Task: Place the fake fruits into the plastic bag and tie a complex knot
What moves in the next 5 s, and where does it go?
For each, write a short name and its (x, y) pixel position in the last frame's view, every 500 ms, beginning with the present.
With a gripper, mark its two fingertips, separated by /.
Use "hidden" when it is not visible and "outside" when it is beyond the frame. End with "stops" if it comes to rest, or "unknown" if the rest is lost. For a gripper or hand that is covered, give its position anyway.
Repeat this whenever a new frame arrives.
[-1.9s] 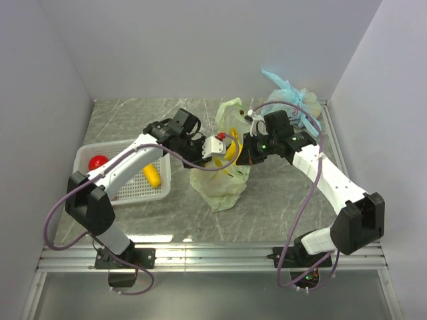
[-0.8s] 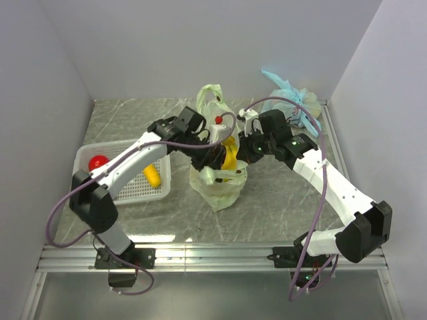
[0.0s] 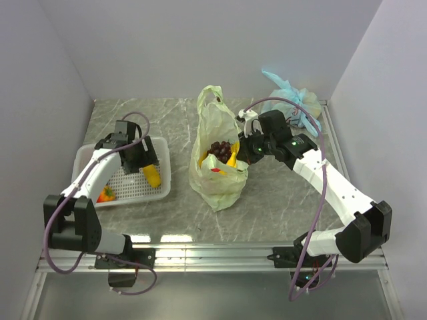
orange-red tomato: (104, 193) (104, 193) (106, 193) (103, 191) (106, 180) (130, 147) (216, 132) (212, 155) (213, 161) stops
dark round plum: hidden (99, 179) hidden hidden hidden (103, 169) hidden hidden (101, 169) stops
red apple: hidden (101, 165) (101, 165) (103, 162) (118, 158) (131, 168) (125, 185) (117, 181) (114, 185) stops
robot's left gripper: (139, 171)/(157, 163) (121, 156)/(142, 154) (88, 182)/(110, 183) (99, 199)/(117, 197) (105, 185)/(118, 184) (125, 134)/(138, 137) (217, 126)/(226, 133) (198, 123)/(214, 131) (82, 145)/(103, 142) (84, 171)/(104, 166) (96, 169)/(113, 166)

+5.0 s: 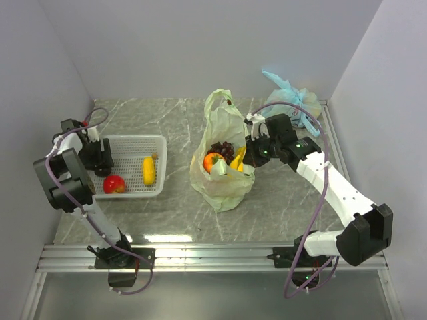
orange-red tomato: (214, 163) (215, 163) (215, 163) (214, 165) (213, 165) (213, 165) (218, 167) (221, 170) (221, 170) (221, 170) hidden
dark round plum: (103, 169) (125, 152) (195, 120) (235, 155) hidden hidden hidden (236, 151) (238, 151) (238, 151) hidden
robot's left gripper: (96, 169)/(113, 166) (106, 152)/(119, 150) (204, 107)/(214, 114) (221, 119)/(234, 127) (205, 82)/(219, 91) (213, 94)/(214, 95) (203, 86)/(203, 86) (201, 92)/(201, 92) (201, 94)/(201, 94) (200, 97)/(200, 97) (187, 98)/(187, 98)
robot's right gripper: (244, 161)/(244, 161) (243, 161)/(243, 161) (243, 160)/(243, 160) (246, 158)/(246, 158) (246, 151)/(246, 151) (240, 137)/(240, 137) (249, 128)/(265, 118) (250, 160)/(266, 144) (252, 170)/(269, 154) (256, 160)/(256, 160) (275, 126)/(275, 126)

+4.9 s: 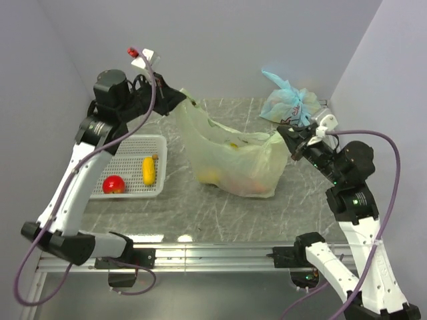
pale green plastic bag: (231, 156) (225, 172) (224, 173) (224, 173) (224, 173) (225, 170) (226, 165) (223, 165) (220, 168) stops
dark purple grapes: hidden (210, 161) (209, 161) (209, 161) (209, 161) (209, 161) hidden (199, 157) hidden hidden hidden
yellow banana bunch: (238, 154) (236, 161) (236, 163) (236, 163) (236, 163) (237, 164) (237, 166) (229, 162) (227, 166) stops
dark round plum: hidden (233, 155) (235, 157) (236, 157) (236, 157) (236, 159) (236, 163) hidden hidden hidden hidden
robot's left gripper: (185, 94)/(185, 94) (186, 129)/(197, 139) (163, 112)/(174, 139) (186, 109)/(186, 137) (198, 108)/(196, 135) (210, 125)/(206, 139) (195, 111)/(195, 111) (178, 139)/(178, 139) (177, 179)/(177, 179) (180, 187)/(180, 187) (183, 190)/(183, 190)
robot's right gripper: (277, 126)/(277, 126) (273, 147)/(273, 147) (270, 152)/(270, 152) (270, 152)/(270, 152) (269, 152)/(269, 152) (268, 153)/(268, 153) (275, 134)/(275, 134) (274, 135)/(274, 135) (269, 150)/(269, 150) (263, 158)/(263, 158) (264, 160)/(264, 160)

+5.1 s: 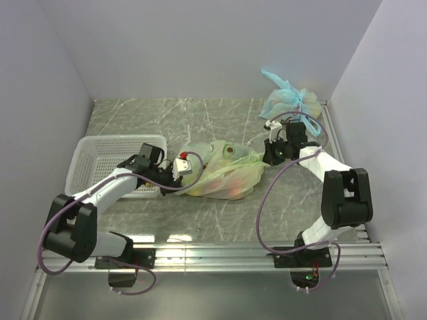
robot's left gripper: (183, 190)/(183, 190) (186, 168)/(186, 168) (207, 172)/(207, 172) (214, 176)/(214, 176) (214, 174)/(214, 174) (214, 174)/(214, 174) (213, 173)/(213, 173) (225, 147)/(225, 147) (205, 137)/(208, 156) (210, 145)/(211, 165) (219, 156)/(219, 156)
robot's right gripper: (264, 161)/(264, 161) (269, 142)/(269, 142) (237, 148)/(237, 148) (214, 141)/(220, 133) (254, 147)/(268, 127) (246, 151)/(256, 129) (233, 141)/(236, 131) (223, 152)/(223, 152) (225, 157)/(225, 157) (225, 154)/(225, 154) (227, 159)/(228, 144)

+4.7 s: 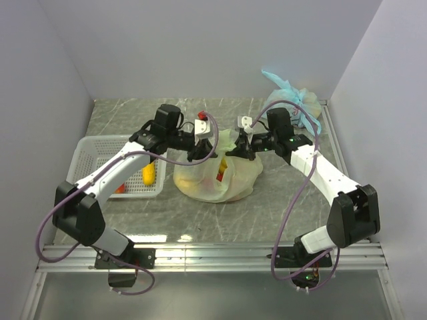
robot's left gripper: (217, 154)/(217, 156) (218, 157)/(218, 157) (218, 156)/(218, 156) (228, 150)/(228, 150) (228, 150)/(228, 150) (232, 151)/(232, 151) (219, 131)/(219, 147) (207, 106)/(210, 123) (217, 118)/(218, 127) (216, 130)/(216, 130) (215, 128)/(215, 128)
robot's right gripper: (226, 153)/(226, 153) (241, 151)/(246, 131) (234, 149)/(236, 141) (229, 150)/(230, 145) (232, 164)/(232, 147) (228, 155)/(229, 149) (228, 151)/(228, 151) (228, 152)/(228, 152) (228, 150)/(228, 150) (226, 143)/(228, 133) (226, 153)/(227, 138)

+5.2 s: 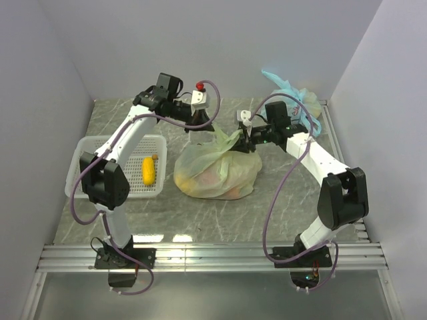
pale green plastic bag: (218, 167) (218, 170) (218, 174) (218, 176) (218, 173) stops
yellow banana bunch: (226, 166) (226, 167) (227, 169) (229, 175) (229, 174) (228, 175) (228, 175) (228, 174) (228, 172) stops
robot's left gripper: (215, 130)/(215, 130) (211, 146)/(211, 146) (225, 162)/(225, 162) (231, 155)/(231, 155) (228, 145)/(228, 145) (230, 145)/(230, 145) (228, 145)/(228, 145) (229, 142)/(229, 142) (223, 141)/(223, 141) (226, 168)/(226, 168) (227, 163)/(227, 163)
robot's right gripper: (227, 148)/(227, 144) (225, 147)/(225, 147) (227, 154)/(227, 154) (233, 178)/(233, 178) (234, 164)/(241, 150) (233, 160)/(235, 137) (241, 161)/(245, 136) (230, 161)/(230, 139) (234, 142)/(234, 142) (232, 136)/(232, 136) (229, 147)/(236, 131)

